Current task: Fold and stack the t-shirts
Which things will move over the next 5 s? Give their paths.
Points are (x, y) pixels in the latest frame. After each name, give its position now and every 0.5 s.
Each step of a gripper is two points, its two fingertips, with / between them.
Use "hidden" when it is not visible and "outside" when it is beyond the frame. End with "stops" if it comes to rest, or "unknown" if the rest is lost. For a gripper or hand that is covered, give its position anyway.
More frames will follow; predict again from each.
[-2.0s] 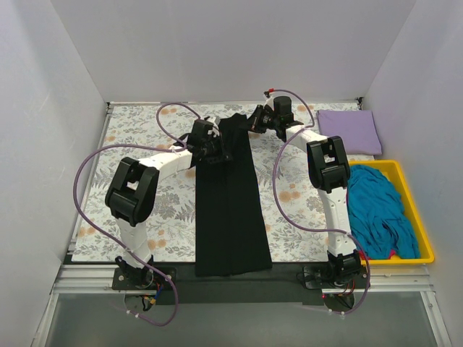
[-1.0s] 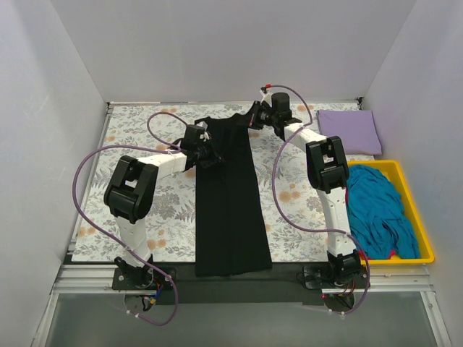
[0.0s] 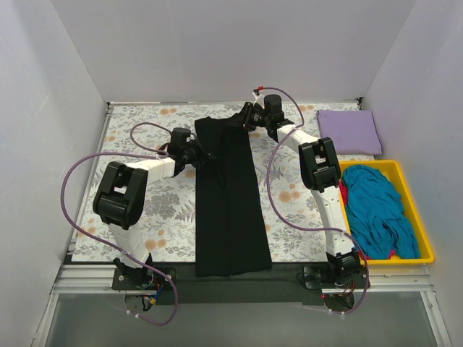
robot's left gripper: (217, 159)/(218, 158) (213, 164)/(215, 160) (199, 165)/(210, 156) (228, 134)/(240, 137) (229, 135)/(237, 139) (229, 135)/(235, 139) (232, 135)/(233, 135) (237, 137)/(238, 137) (240, 132)/(241, 132) (242, 130)/(248, 132) (241, 125)/(252, 126)
robot's right gripper: (228, 124)/(231, 125) (232, 132)/(236, 133) (243, 134)/(248, 135) (266, 155)/(277, 155) (278, 183)/(291, 183) (279, 187)/(292, 186) (280, 189)/(292, 189) stops

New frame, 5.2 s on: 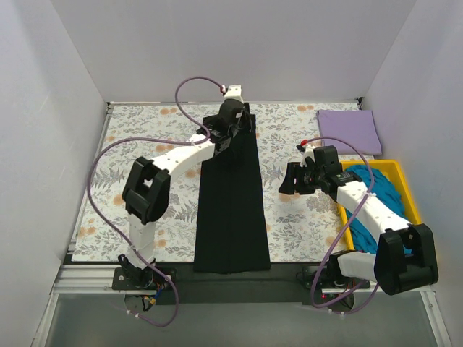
black t-shirt: (231, 200) (231, 200) (231, 200) (231, 200) (231, 200) (232, 196) (232, 186) (233, 176) (233, 176) (237, 180) (238, 181)
robot's left gripper: (241, 123)/(250, 122) (241, 154)/(246, 154) (232, 164)/(236, 162) (232, 163)/(235, 160) (231, 147)/(237, 145) (228, 169)/(231, 169) (235, 152)/(238, 151) (213, 152)/(228, 147) (181, 213)/(202, 208) (189, 237)/(208, 233) (196, 244)/(212, 242)
robot's right gripper: (279, 190)/(291, 189) (280, 193)/(291, 192) (280, 195)/(291, 194) (280, 197)/(291, 196) (275, 198)/(284, 197) (256, 200)/(258, 200) (249, 183)/(252, 183) (257, 187)/(265, 185) (251, 228)/(258, 222) (264, 235)/(274, 228) (267, 245)/(279, 240)

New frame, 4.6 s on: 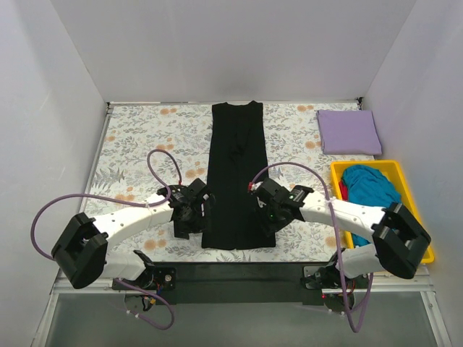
black t-shirt: (238, 181) (238, 181) (238, 181) (238, 181) (238, 181) (238, 181) (238, 181) (237, 183) (236, 167) (235, 155) (236, 151)
robot's left gripper: (189, 238)/(209, 234) (196, 244)/(212, 242) (196, 243)/(212, 242) (196, 242)/(211, 241) (196, 241)/(212, 240) (200, 241)/(211, 240) (201, 244)/(211, 243) (207, 246)/(209, 246) (210, 210)/(212, 210) (210, 166)/(211, 165) (212, 157)/(213, 157)
robot's right gripper: (264, 235)/(274, 228) (267, 246)/(278, 241) (267, 248)/(276, 244) (269, 246)/(279, 242) (273, 244)/(273, 244) (273, 244)/(273, 244) (273, 244)/(273, 244) (274, 244)/(274, 244) (269, 202)/(269, 202) (261, 160)/(261, 160) (265, 154)/(265, 154)

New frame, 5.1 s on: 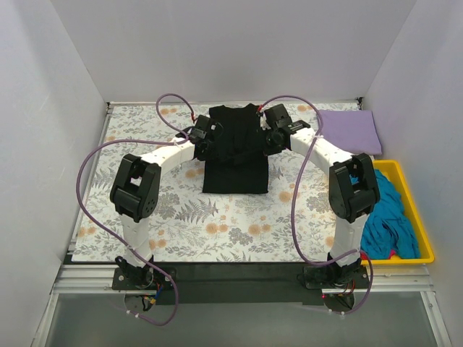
robot's left gripper: (212, 157)/(213, 157) (210, 160)/(213, 160) (206, 146)/(221, 143) (221, 184)/(224, 183) (217, 196)/(222, 195) (213, 162)/(218, 160) (209, 153)/(212, 151) (202, 154)/(207, 151) (206, 195)/(209, 193) (197, 193)/(203, 189) (192, 199)/(204, 193)
robot's right gripper: (265, 154)/(265, 154) (264, 158)/(264, 158) (251, 151)/(258, 149) (242, 170)/(243, 170) (244, 139)/(246, 138) (247, 142)/(252, 141) (254, 153)/(257, 154) (260, 153)/(263, 154) (255, 193)/(258, 193) (244, 189)/(247, 189) (235, 196)/(238, 196)

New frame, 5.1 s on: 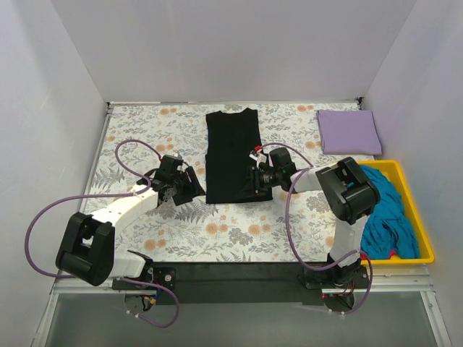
black t-shirt: (236, 158) (236, 158) (236, 158) (236, 158) (236, 158) (236, 158) (236, 160) (236, 169) (229, 212) (225, 197) (221, 183)
robot's left gripper: (193, 199)/(205, 194) (197, 197)/(216, 192) (198, 203)/(216, 199) (197, 203)/(215, 199) (199, 202)/(216, 198) (203, 201)/(215, 198) (207, 203)/(215, 201) (209, 216)/(211, 216) (206, 260)/(208, 259) (198, 219)/(200, 219) (191, 195)/(193, 194)
robot's right gripper: (236, 195)/(239, 196) (259, 187)/(271, 186) (264, 200)/(275, 199) (263, 200)/(272, 198) (267, 198)/(267, 198) (267, 198)/(267, 198) (267, 198)/(267, 198) (268, 213)/(268, 213) (277, 241)/(277, 241) (259, 195)/(259, 195) (251, 170)/(251, 170)

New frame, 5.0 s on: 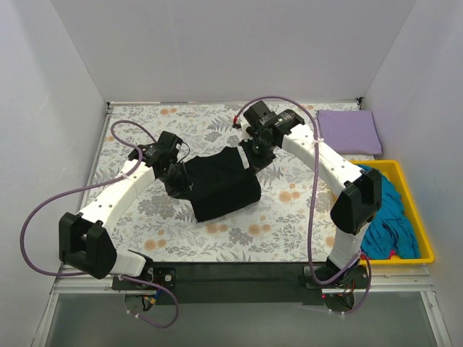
black t-shirt: (221, 184) (218, 167) (216, 164) (222, 192) (225, 200) (226, 195) (225, 192) (225, 190) (225, 190) (225, 189) (224, 184)
robot's left gripper: (192, 199)/(193, 198) (188, 175)/(189, 174) (191, 178)/(192, 178) (196, 234)/(198, 233) (197, 219)/(199, 218) (191, 192)/(192, 191) (192, 182)/(194, 181) (189, 180)/(197, 175) (197, 174)/(207, 169) (199, 171)/(201, 169) (197, 167)/(202, 162)
robot's right gripper: (253, 174)/(253, 174) (246, 150)/(246, 150) (258, 175)/(258, 175) (272, 220)/(272, 220) (270, 205)/(270, 205) (255, 172)/(255, 172) (250, 173)/(250, 173) (249, 170)/(252, 169) (245, 164)/(250, 161) (235, 165)/(239, 163) (236, 155)/(240, 155)

